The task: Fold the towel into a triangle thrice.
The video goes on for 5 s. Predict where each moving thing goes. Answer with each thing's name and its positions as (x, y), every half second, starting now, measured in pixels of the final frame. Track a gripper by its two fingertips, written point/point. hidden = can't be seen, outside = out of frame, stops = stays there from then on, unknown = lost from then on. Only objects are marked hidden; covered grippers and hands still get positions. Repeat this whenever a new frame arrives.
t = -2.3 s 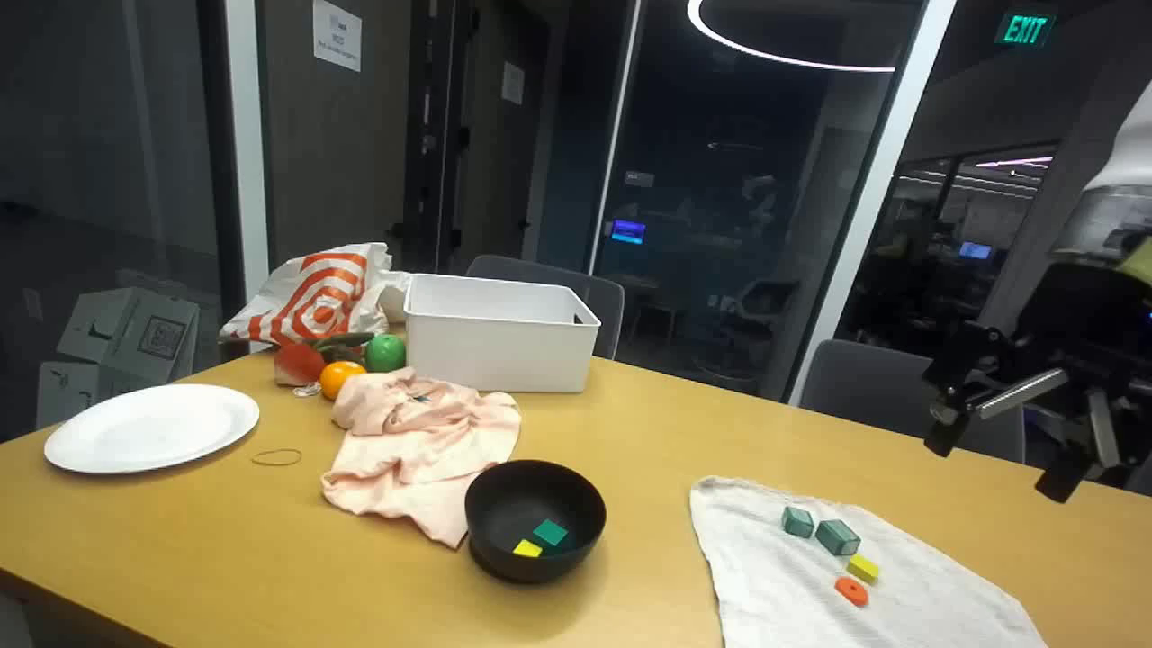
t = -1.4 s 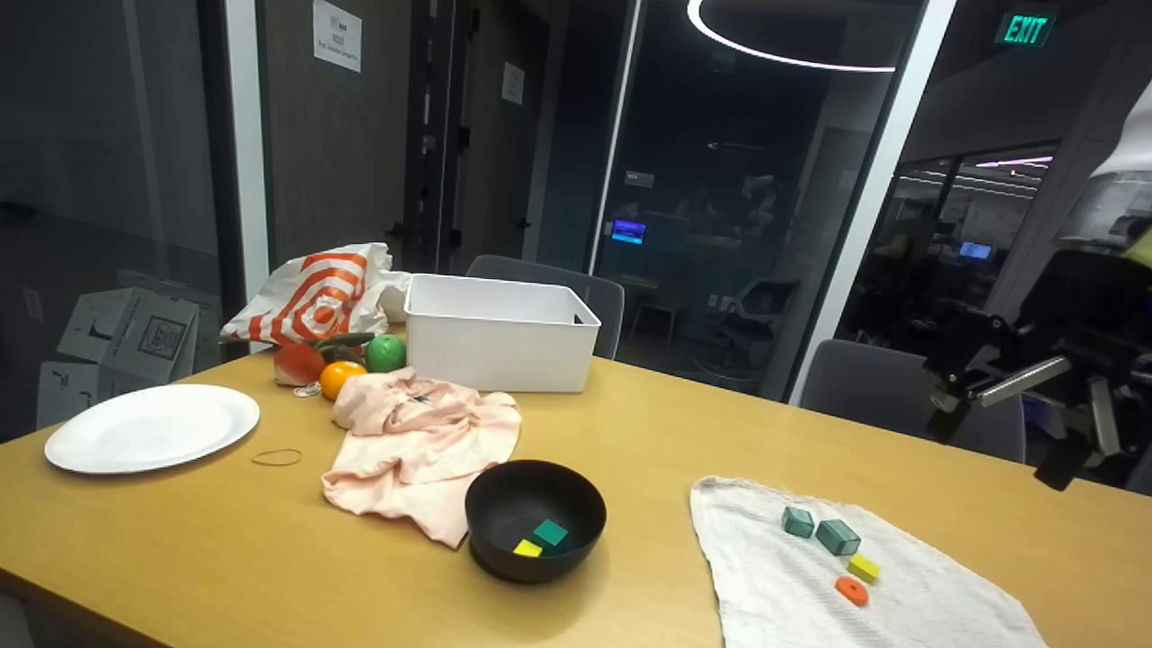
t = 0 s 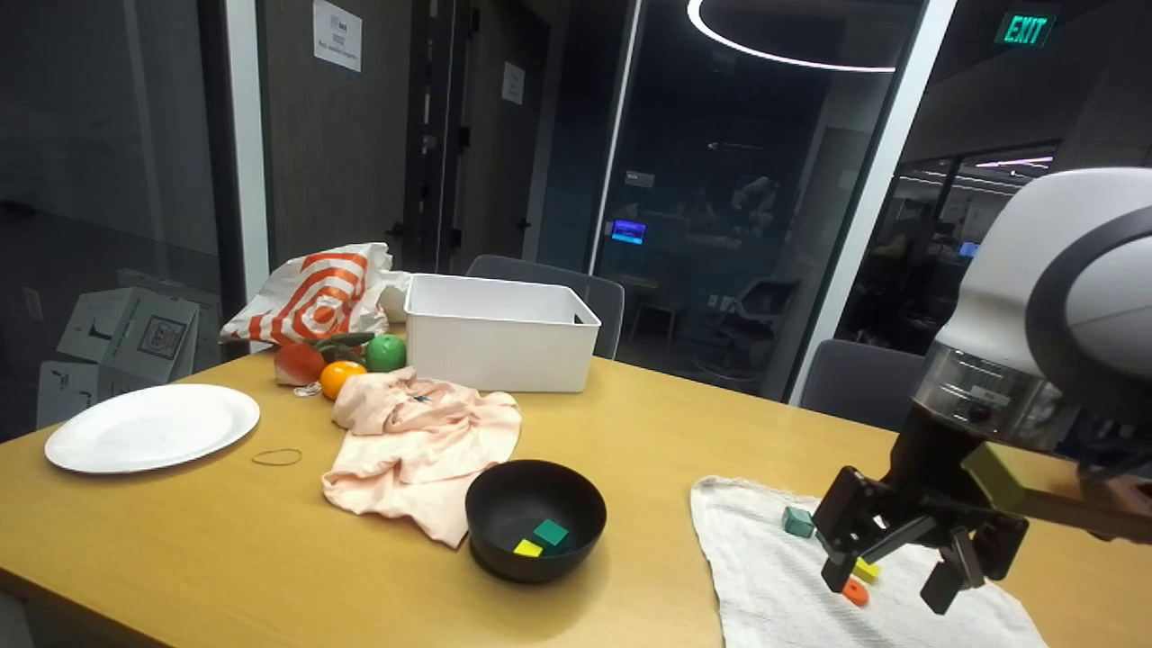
white towel: (853, 587) (853, 587) (853, 587) (853, 587) (854, 586) (862, 578) (882, 569) stops
gripper: (927, 602)/(835, 585) (896, 637)/(807, 622) outside outside outside (828, 616)/(824, 616) (896, 515)/(891, 515) (947, 497)/(925, 497) (899, 502)/(837, 492) (777, 477)/(713, 464) (753, 494)/(691, 486)

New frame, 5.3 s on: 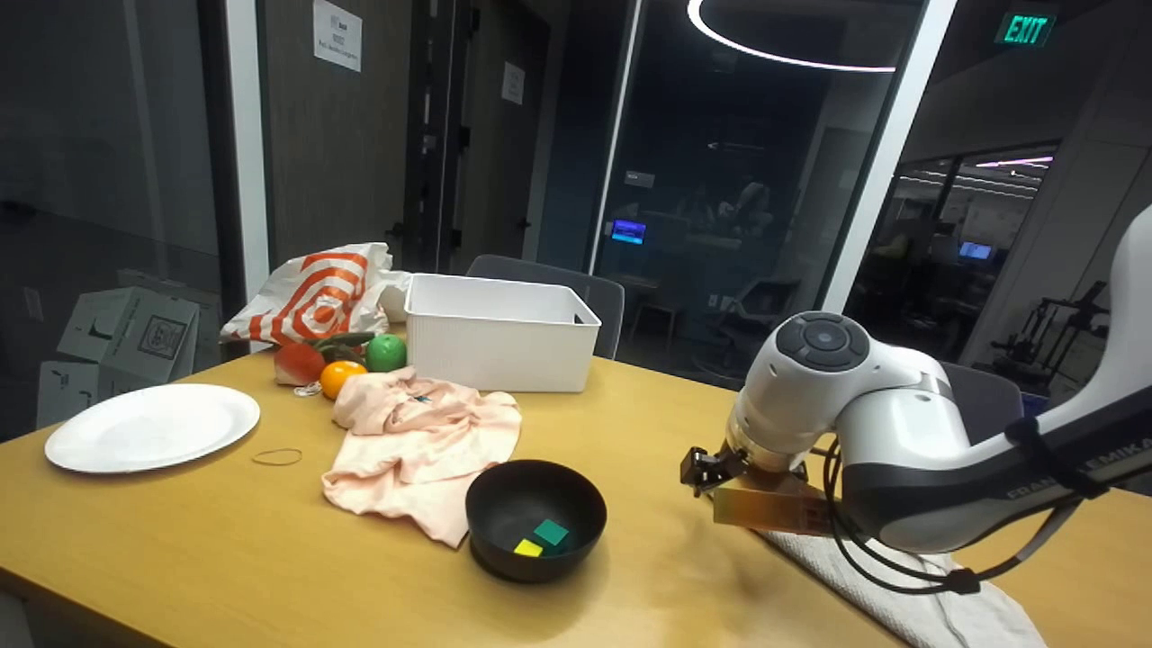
white towel: (889, 567) (889, 567) (886, 566) (876, 564) (868, 558) (874, 556) (895, 569) (903, 589) stops
gripper: (758, 498)/(696, 491) (759, 486)/(702, 479) (742, 493)/(692, 487) (716, 482)/(696, 479) (714, 458)/(710, 457) (792, 428)/(788, 427) (922, 495)/(915, 493) (947, 630)/(939, 628) (977, 643)/(929, 629) (1012, 633)/(909, 600) outside

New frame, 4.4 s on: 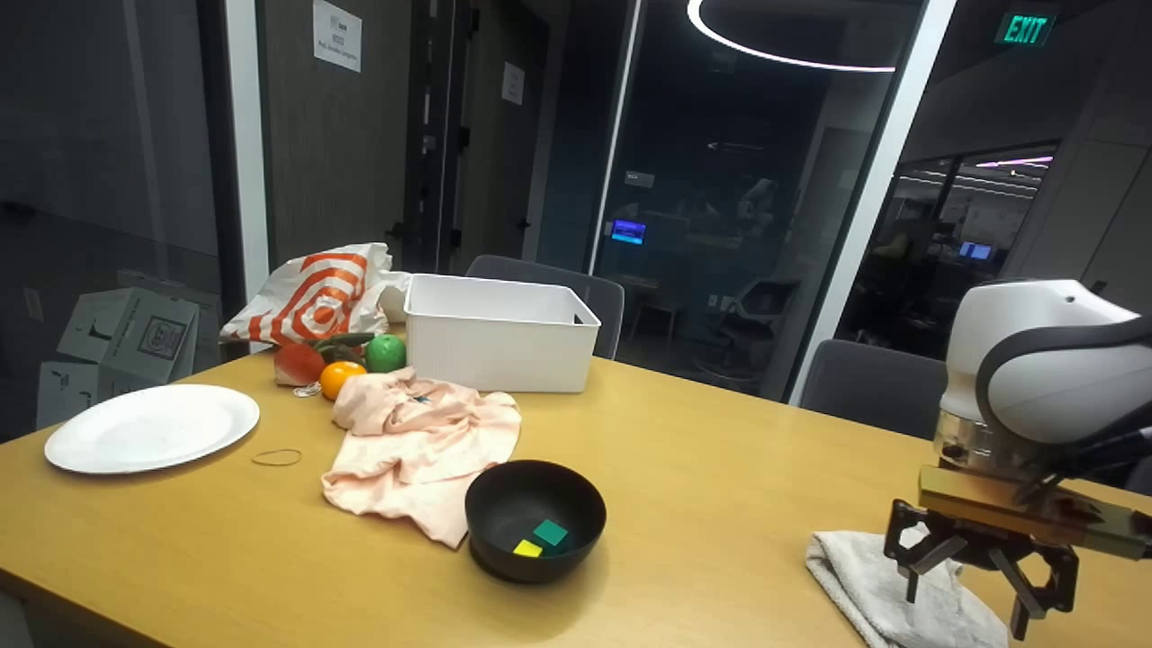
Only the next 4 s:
white towel: (904, 590) (904, 590) (904, 590) (899, 581) (883, 559) (865, 533) (846, 508) (833, 518) (832, 515)
gripper: (1011, 630)/(916, 599) outside outside outside (961, 542)/(954, 541) (922, 439)/(916, 439) (815, 435)/(809, 434) (775, 501)/(770, 499) (776, 500)/(752, 484)

